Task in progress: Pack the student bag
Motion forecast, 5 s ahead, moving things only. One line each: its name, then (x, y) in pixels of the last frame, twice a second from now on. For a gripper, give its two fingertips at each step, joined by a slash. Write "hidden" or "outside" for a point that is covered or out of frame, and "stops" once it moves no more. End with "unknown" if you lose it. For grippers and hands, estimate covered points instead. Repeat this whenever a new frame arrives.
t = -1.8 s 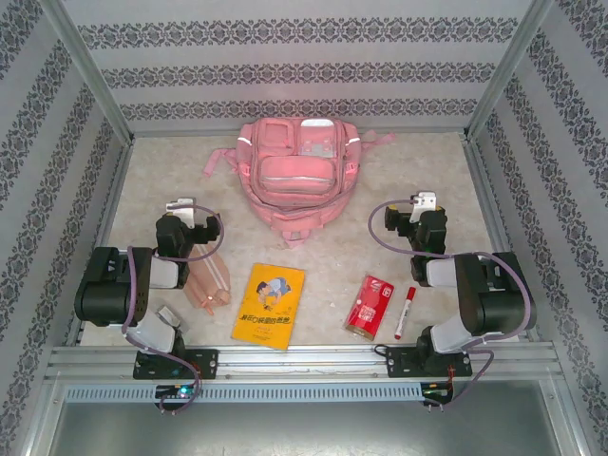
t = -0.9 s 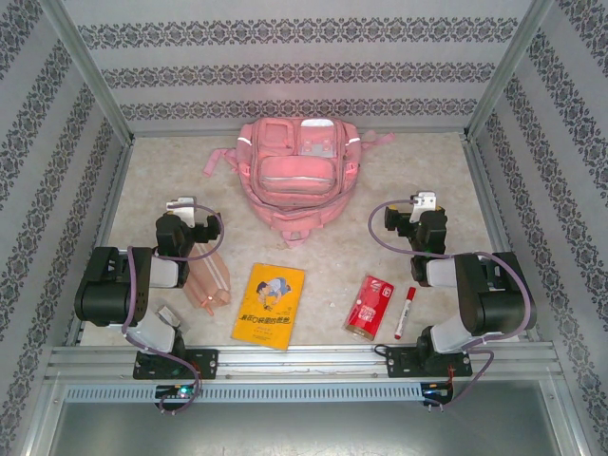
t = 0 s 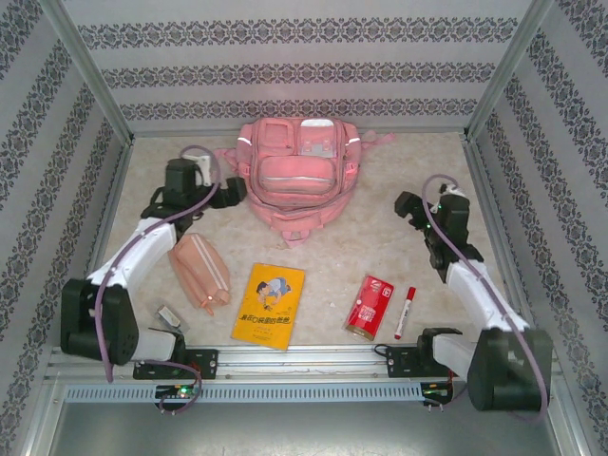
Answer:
pink backpack: (298, 176) (298, 176) (298, 176) (297, 177) (295, 181) (296, 186) (296, 191) (296, 191) (293, 193) (289, 188) (288, 186)
robot's left gripper: (213, 187)/(242, 185) (292, 178)/(319, 194) (305, 181)/(326, 202) (315, 189)/(316, 189) (312, 174)/(312, 174) (309, 184)/(309, 184) (306, 180)/(306, 180) (305, 179)/(305, 179) (300, 182)/(300, 182) (293, 176)/(293, 176) (289, 171)/(289, 171)
robot's right gripper: (404, 197)/(431, 212) (369, 199)/(388, 213) (372, 202)/(393, 215) (373, 203)/(393, 213) (361, 188)/(373, 198) (359, 176)/(368, 182) (354, 177)/(359, 182) (355, 178)/(359, 183) (353, 191)/(358, 196) (345, 189)/(349, 190) (343, 193)/(343, 193)

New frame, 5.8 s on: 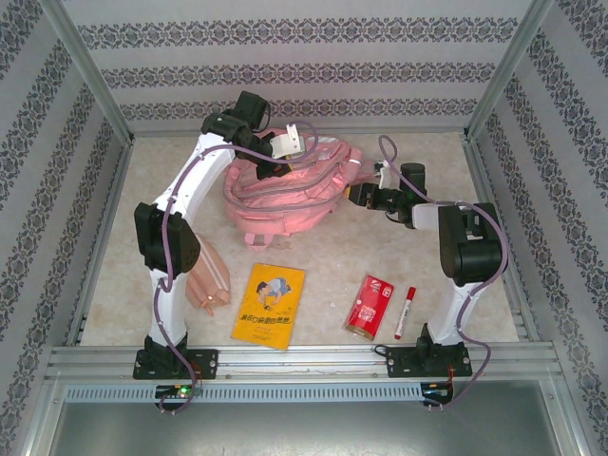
pink backpack: (288, 183) (288, 183) (289, 181) (296, 175) (307, 172) (318, 173) (328, 174) (332, 174) stops
robot's left gripper: (290, 169)/(290, 170) (291, 169)/(291, 169) (287, 163)/(287, 163) (291, 159)/(291, 159) (301, 157)/(301, 158) (314, 166)/(314, 166) (319, 176)/(319, 176) (298, 164)/(312, 181) (297, 232)/(316, 235) (307, 233)/(324, 234) (314, 239)/(314, 239)
robot's right gripper: (346, 192)/(353, 193) (335, 192)/(339, 192) (339, 193)/(339, 193) (335, 207)/(335, 207) (328, 220)/(330, 219) (335, 226)/(335, 226) (309, 225)/(310, 225) (312, 239)/(319, 236) (345, 211)/(357, 211) (347, 213)/(360, 214) (343, 203)/(357, 201)

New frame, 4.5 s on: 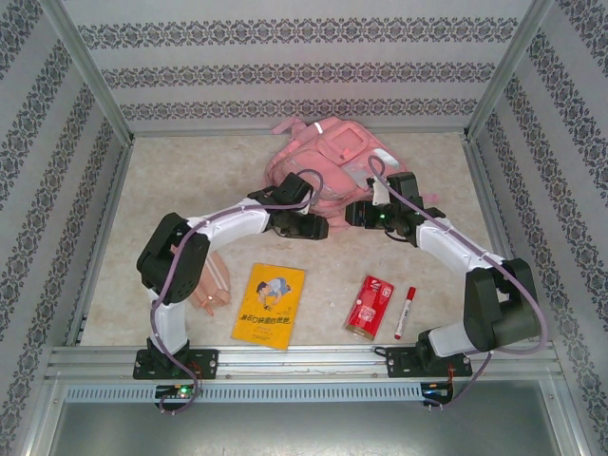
pink backpack: (333, 172) (334, 173) (335, 177) (336, 181) (340, 183) (347, 191) (350, 196) (352, 202) (352, 202) (352, 203) (363, 209)
robot's left gripper: (307, 233)/(324, 234) (314, 239)/(314, 239) (317, 238)/(317, 238) (316, 235)/(316, 235) (281, 217)/(281, 217) (313, 233)/(313, 233) (282, 219)/(282, 219) (317, 237)/(318, 237) (320, 235)/(320, 235) (286, 215)/(286, 215) (324, 234)/(324, 234)
robot's right gripper: (347, 213)/(360, 214) (343, 204)/(357, 201) (330, 238)/(334, 216) (335, 229)/(335, 227) (341, 223)/(342, 222) (324, 239)/(327, 217) (334, 232)/(334, 232) (322, 236)/(327, 213) (328, 241)/(331, 229) (341, 239)/(341, 238) (325, 257)/(331, 233)

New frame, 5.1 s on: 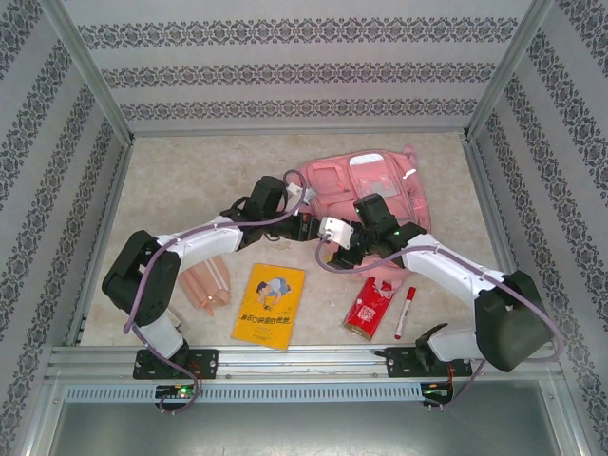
pink backpack: (365, 210) (361, 204) (342, 204) (342, 204) (342, 204) (340, 197) (334, 192) (326, 187) (318, 180) (315, 174) (313, 171)
robot's left gripper: (325, 231)/(325, 231) (297, 219)/(297, 219) (267, 198)/(278, 200) (316, 193)/(327, 208) (331, 214)/(340, 238) (332, 211)/(332, 211) (317, 157)/(317, 157) (315, 167)/(315, 167) (289, 174)/(300, 180) (259, 212)/(276, 212) (243, 272)/(262, 267)
robot's right gripper: (328, 257)/(334, 236) (341, 245)/(341, 243) (338, 240)/(356, 210) (388, 215)/(420, 228) (392, 242)/(420, 259) (374, 246)/(390, 257) (359, 248)/(374, 257) (343, 250)/(359, 255) (323, 272)/(340, 272) (311, 253)/(325, 253) (316, 226)/(330, 228)

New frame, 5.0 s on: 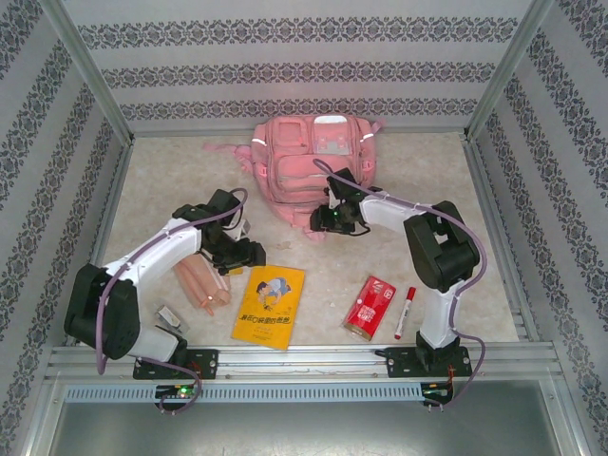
yellow book: (269, 306) (269, 306) (269, 306) (268, 306) (276, 302) (281, 300) (284, 300) (285, 296) (282, 279) (284, 245) (298, 208)
robot's left gripper: (243, 272)/(262, 267) (229, 282)/(251, 276) (194, 271)/(214, 258) (225, 280)/(245, 270) (241, 292)/(261, 285) (248, 300)/(267, 292) (256, 299)/(265, 293) (262, 294)/(271, 287) (276, 263)/(279, 261) (279, 203)/(282, 202) (296, 178)/(297, 177)
robot's right gripper: (316, 226)/(330, 228) (308, 242)/(323, 243) (298, 256)/(314, 254) (298, 284)/(312, 280) (303, 285)/(306, 285) (304, 278)/(306, 278) (302, 277)/(302, 277) (304, 275)/(304, 275) (300, 280)/(306, 280) (312, 232)/(323, 235) (305, 221)/(308, 227)

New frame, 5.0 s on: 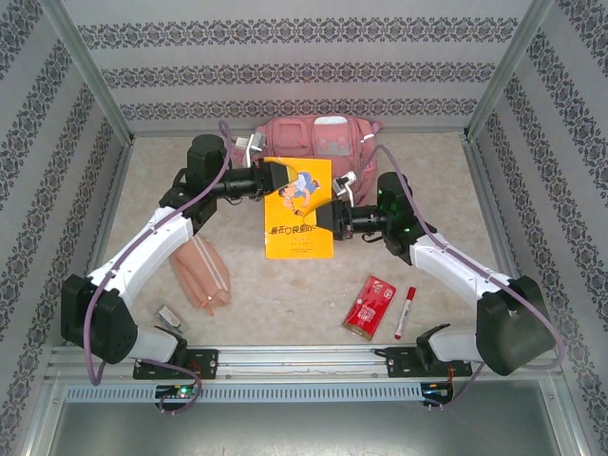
pink backpack: (313, 171) (313, 171) (313, 171) (313, 172) (312, 174) (314, 179) (325, 191) (329, 195) stops
yellow book: (298, 208) (358, 191) (402, 186) (398, 196) (362, 206) (336, 210) (330, 185) (321, 189) (322, 191) stops
robot's left gripper: (296, 178)/(297, 177) (288, 172)/(298, 170) (308, 167)/(324, 184) (310, 184)/(315, 192) (313, 152)/(313, 153) (308, 132)/(309, 133) (323, 142)/(324, 142) (326, 146)/(327, 147) stops
robot's right gripper: (305, 221)/(308, 228) (334, 195)/(334, 197) (407, 196)/(409, 198) (405, 202)/(407, 204) (359, 217)/(360, 219) (334, 219)/(335, 221) (333, 188)/(334, 190) (319, 193)/(320, 195) (333, 192)/(341, 201) (330, 222)/(337, 224) (329, 225)/(334, 226)

